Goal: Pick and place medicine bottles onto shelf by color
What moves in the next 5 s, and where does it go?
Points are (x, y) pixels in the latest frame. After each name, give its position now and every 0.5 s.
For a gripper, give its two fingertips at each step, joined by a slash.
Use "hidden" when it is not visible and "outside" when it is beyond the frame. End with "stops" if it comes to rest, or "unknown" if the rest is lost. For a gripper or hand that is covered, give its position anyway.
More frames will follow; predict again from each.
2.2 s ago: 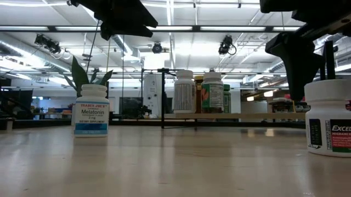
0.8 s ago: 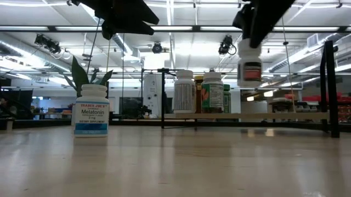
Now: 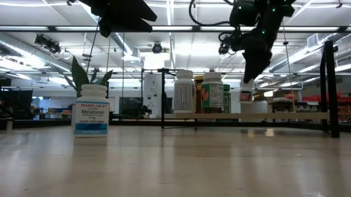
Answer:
white Excedrin bottle: (247, 91) (249, 100) (248, 100) (247, 100) stops
robot's left gripper: (152, 30)/(157, 19) (152, 30)/(157, 20) (152, 30)/(157, 20) (152, 30)/(157, 19) (153, 29)/(157, 19) (153, 29)/(157, 19) (153, 29)/(157, 19) (152, 29)/(157, 19) (153, 29)/(157, 19) (154, 26)/(159, 14) (152, 19)/(155, 5)
robot's right gripper: (244, 83)/(247, 85) (248, 92)/(251, 93) (245, 92)/(248, 93) (245, 92)/(249, 93) (245, 92)/(248, 94) (242, 97)/(246, 98) (242, 95)/(248, 98) (246, 74)/(253, 81) (266, 44)/(266, 61) outside/(349, 32) outside

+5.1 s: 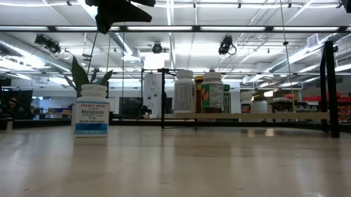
pink medicine bottle: hidden hidden hidden hidden (327, 11) (274, 34) (243, 67) (245, 91) (245, 98) stops
robot's left gripper: (151, 18)/(155, 4) (150, 16)/(153, 1) (150, 16)/(153, 1) (150, 16)/(153, 1) (150, 16)/(153, 1) (150, 16)/(153, 2) (150, 18)/(154, 3) (151, 18)/(154, 4) (151, 21)/(155, 7) (151, 21)/(155, 7) (152, 26)/(156, 13)
robot's right gripper: outside outside outside outside outside (259, 8)/(258, 21) (248, 57)/(250, 62) (247, 80)/(250, 83) (246, 89)/(249, 91) (245, 89)/(248, 91) (251, 78)/(254, 83)

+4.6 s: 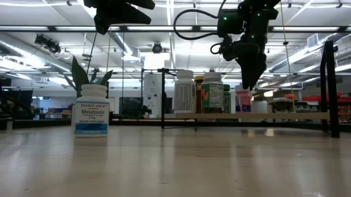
robot's left gripper: (151, 21)/(155, 7) (152, 27)/(156, 14) (153, 28)/(157, 16) (152, 28)/(157, 16) (161, 31)/(166, 21) (122, 36)/(124, 26) (92, 75)/(92, 73) (91, 75)/(96, 68) (98, 80)/(103, 73) (91, 94)/(95, 86) (89, 109)/(92, 108)
robot's right gripper: (245, 88)/(248, 91) (252, 71)/(255, 77) (232, 11)/(231, 33) (217, 15)/(213, 40) (209, 52)/(205, 67) (203, 39)/(195, 52) (213, 2)/(206, 28) outside/(210, 20) outside/(189, 18) outside/(188, 18) (200, 2)/(191, 24)

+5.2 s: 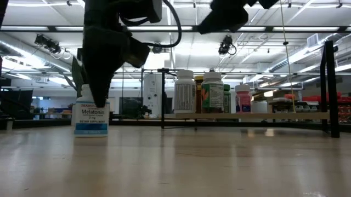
white and blue melatonin bottle: (92, 111) (117, 108) (162, 105) (179, 112) (192, 101) (192, 113) (192, 113) (192, 113) (192, 113) (192, 113) (195, 113)
robot's left gripper: (97, 110)/(101, 108) (121, 109)/(125, 105) (165, 96)/(169, 90) (187, 110)/(189, 106) (198, 91)/(200, 85) (168, 84)/(167, 76) (135, 93)/(130, 90) (134, 89)/(133, 83) (128, 89)/(127, 81) (128, 88)/(130, 82) (130, 85)/(131, 80)
robot's right gripper: (213, 12)/(200, 33) (254, 39)/(236, 58) (283, 54)/(262, 69) (308, 69)/(291, 80) (299, 56)/(286, 71) (289, 50)/(280, 65) (227, 62)/(234, 71) (190, 59)/(206, 74) (181, 85)/(199, 93) (179, 96)/(195, 104) (186, 103)/(197, 109)

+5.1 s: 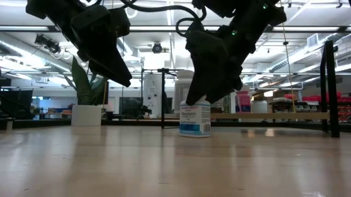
white and blue melatonin bottle: (195, 113) (213, 91) (255, 64) (276, 85) (269, 92) (270, 95) (271, 97) (271, 100) (269, 103) stops
robot's left gripper: (130, 85)/(131, 79) (138, 78)/(142, 72) (136, 75)/(138, 68) (135, 73)/(137, 66) (135, 74)/(137, 67) (135, 74)/(137, 67) (135, 73)/(137, 67) (135, 74)/(137, 67) (134, 74)/(137, 66) (133, 73)/(136, 65) (132, 72)/(134, 64)
robot's right gripper: (188, 104)/(198, 109) (214, 81)/(220, 86) (251, 57)/(257, 60) (272, 79)/(280, 81) (264, 86)/(271, 89) (263, 96)/(269, 97) (267, 98)/(277, 99) (255, 76)/(267, 83) (251, 53)/(261, 65) (264, 71)/(268, 76) (273, 87)/(272, 82)

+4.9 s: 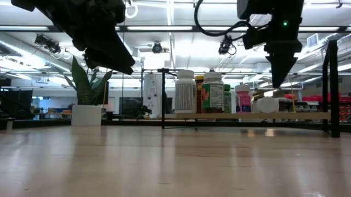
white and blue melatonin bottle: (268, 105) (268, 105) (268, 105) (268, 105) (268, 105) (268, 114) (265, 127) stops
robot's left gripper: (132, 72)/(134, 64) (131, 71)/(132, 63) (122, 69)/(121, 58) (109, 67)/(102, 52) (102, 65)/(93, 48) (102, 64)/(93, 48) (101, 64)/(92, 47) (104, 65)/(98, 48) (107, 65)/(102, 50) (105, 64)/(100, 48) (105, 65)/(99, 49)
robot's right gripper: (275, 88)/(274, 84) (265, 86)/(267, 82) (264, 92)/(270, 89) (258, 96)/(266, 94) (258, 100)/(267, 100) (225, 29)/(238, 62) (274, 45)/(250, 67) (293, 111)/(247, 102) (296, 119)/(248, 105) (284, 125)/(238, 112) (289, 127)/(245, 119)

